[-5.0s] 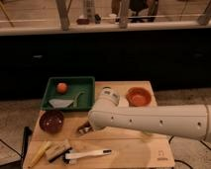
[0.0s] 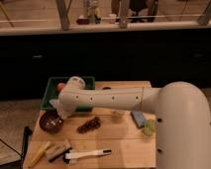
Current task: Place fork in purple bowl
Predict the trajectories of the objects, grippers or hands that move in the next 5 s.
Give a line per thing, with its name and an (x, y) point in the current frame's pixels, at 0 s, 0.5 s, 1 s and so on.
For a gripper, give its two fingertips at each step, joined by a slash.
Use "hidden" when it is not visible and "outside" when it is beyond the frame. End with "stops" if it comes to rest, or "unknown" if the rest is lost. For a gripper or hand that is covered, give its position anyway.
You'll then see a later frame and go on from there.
small metal fork: (55, 121) (55, 120) (55, 119) (55, 118) (55, 117) (55, 117) (55, 116) (55, 115) stops
robot's right gripper: (61, 118)/(60, 116) (61, 117)/(59, 115) (60, 115)/(58, 114) (59, 114)/(58, 112) (59, 113)/(57, 112) (59, 113)/(57, 111) (59, 113)/(57, 111) (60, 114)/(56, 109) (60, 114)/(56, 109) (62, 115)/(55, 107) (57, 113)/(56, 112)

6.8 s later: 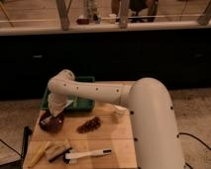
small metal fork: (51, 117) (54, 123) stops
robot's right gripper: (59, 121)/(47, 110) (61, 123)/(45, 108) (61, 123)/(46, 108) stops

